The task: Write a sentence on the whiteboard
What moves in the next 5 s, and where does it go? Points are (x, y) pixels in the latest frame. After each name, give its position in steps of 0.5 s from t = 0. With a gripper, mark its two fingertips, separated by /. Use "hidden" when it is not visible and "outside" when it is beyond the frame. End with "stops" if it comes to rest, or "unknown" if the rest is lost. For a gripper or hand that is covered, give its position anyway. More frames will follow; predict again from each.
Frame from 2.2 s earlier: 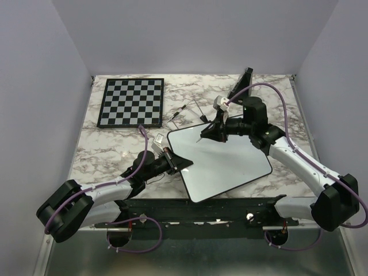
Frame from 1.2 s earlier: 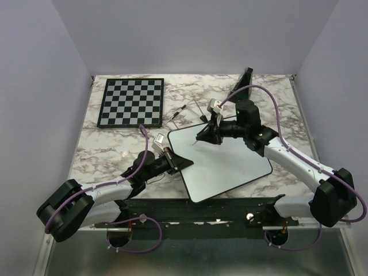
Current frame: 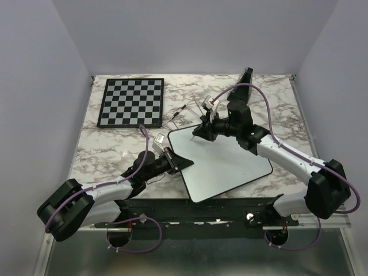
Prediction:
green marker: (195, 134) (194, 136) (195, 139) (196, 142) (194, 145) (199, 136) (199, 133) (199, 132) (199, 133) (201, 136) (203, 139)
robot's right gripper: (193, 132)/(193, 131) (191, 135)/(191, 134) (192, 136)/(193, 135) (194, 141)/(195, 140) (192, 143)/(192, 141) (196, 134)/(197, 133) (198, 129)/(199, 128) (197, 129)/(198, 128) (196, 129)/(197, 128) (198, 136)/(199, 135) (201, 137)/(202, 136)

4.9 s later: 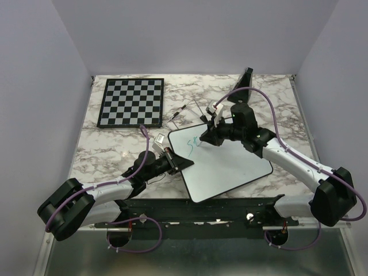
green marker: (202, 139) (204, 137) (205, 133) (205, 137) (210, 135) (212, 136) (212, 137) (212, 140) (213, 132) stops
robot's right gripper: (200, 137)/(201, 136) (203, 135)/(204, 133) (203, 130)/(204, 129) (202, 136)/(203, 135) (208, 133)/(209, 132) (208, 130)/(209, 129) (209, 134)/(210, 133) (210, 140)/(211, 139) (212, 128)/(212, 127) stops

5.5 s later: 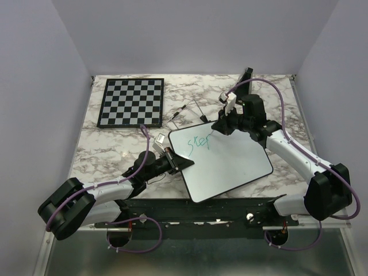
green marker: (214, 129) (218, 128) (221, 127) (226, 128) (225, 131) (224, 133) (224, 133) (224, 134) (225, 133) (226, 131) (225, 127)
robot's right gripper: (212, 126)/(213, 126) (210, 133)/(211, 132) (212, 130)/(213, 129) (224, 125)/(225, 124) (224, 128)/(225, 127) (223, 130)/(224, 129) (223, 130)/(223, 129) (222, 131)/(223, 130) (223, 130)/(224, 129) (224, 130)/(224, 128) (223, 124)/(224, 123)

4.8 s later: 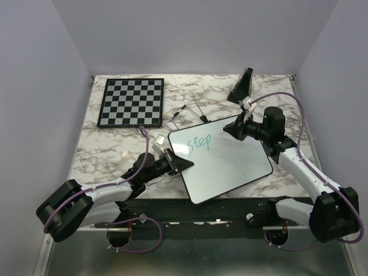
robot's right gripper: (225, 127)/(225, 126) (222, 122)/(223, 122) (223, 123)/(224, 122) (221, 127)/(221, 126) (223, 125)/(223, 124) (221, 128)/(222, 127) (221, 134)/(222, 133) (223, 128)/(224, 127) (223, 126)/(223, 126) (223, 133)/(223, 132) (222, 128)/(222, 127)

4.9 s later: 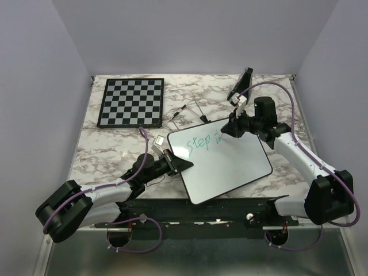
green marker: (224, 131) (225, 130) (226, 132) (226, 130) (227, 126) (228, 124) (227, 123) (229, 125) (231, 128) stops
robot's right gripper: (222, 129)/(223, 128) (224, 124)/(225, 123) (225, 132)/(226, 131) (225, 124)/(226, 124) (225, 124)/(226, 123) (226, 121)/(227, 120) (225, 121)/(226, 120) (226, 129)/(227, 128) (231, 128)/(232, 127) stops

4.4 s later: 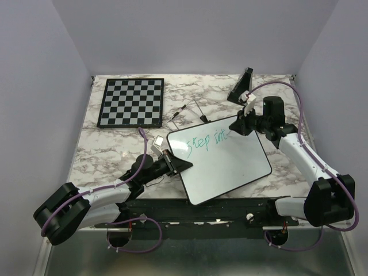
green marker: (232, 129) (232, 127) (232, 125) (231, 126) (232, 129) (236, 123) (237, 126) (240, 127) (241, 127) stops
robot's right gripper: (230, 126)/(231, 125) (229, 127)/(230, 126) (231, 123)/(232, 123) (229, 123)/(230, 123) (230, 128)/(231, 127) (235, 119)/(236, 119) (235, 124)/(236, 123) (238, 124)/(239, 123) (240, 124)/(241, 124) stops

